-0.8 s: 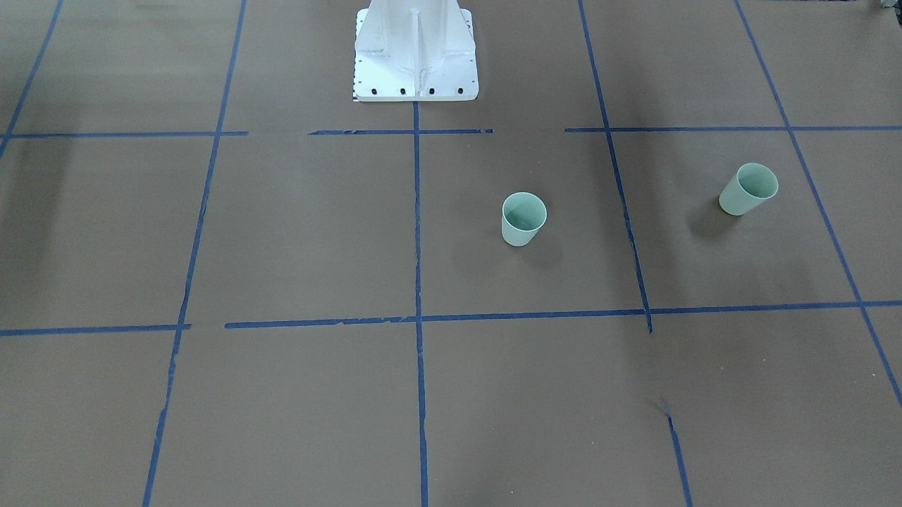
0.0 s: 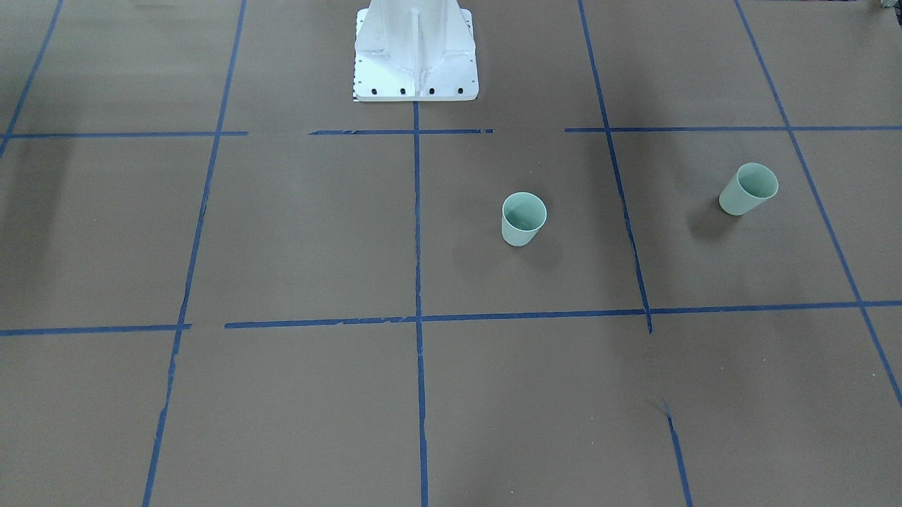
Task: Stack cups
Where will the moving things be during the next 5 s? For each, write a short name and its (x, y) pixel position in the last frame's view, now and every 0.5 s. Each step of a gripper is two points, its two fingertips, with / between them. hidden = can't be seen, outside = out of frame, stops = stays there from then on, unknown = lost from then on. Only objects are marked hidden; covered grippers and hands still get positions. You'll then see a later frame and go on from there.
mint green cup: (748, 189) (748, 189) (748, 189) (748, 189) (748, 189) (747, 194) (746, 200) (691, 201) (599, 199) (573, 203) (547, 207)
robot's left gripper: outside outside/(861, 162) (838, 174)/(794, 172) (806, 184)/(765, 186) (783, 187)/(754, 189) (768, 190)/(767, 190) (769, 187)/(767, 187) (730, 205)/(729, 205) (609, 190)/(608, 191) (564, 189)/(563, 189) (556, 188)/(555, 189)

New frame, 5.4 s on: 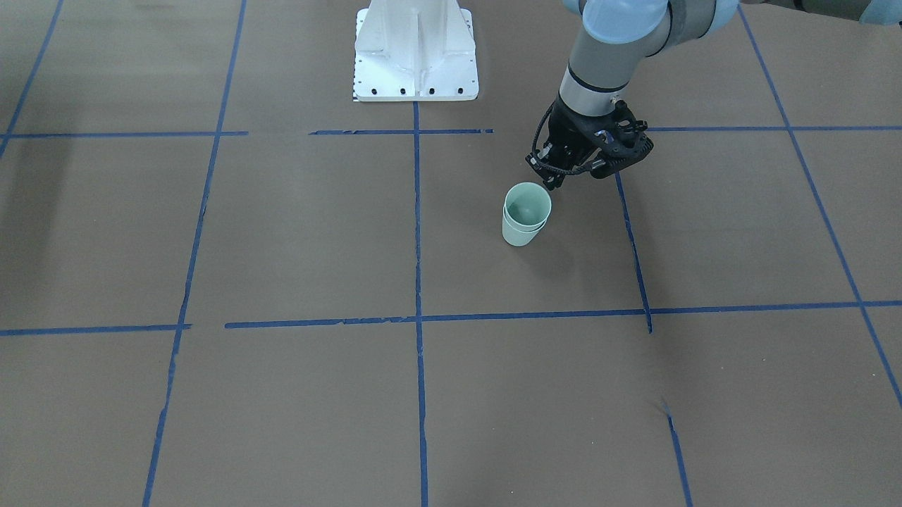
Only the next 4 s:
robot's left gripper: (553, 187)/(548, 189) (572, 175)/(536, 191) (649, 180)/(600, 191) (838, 184)/(779, 182) outside outside stops

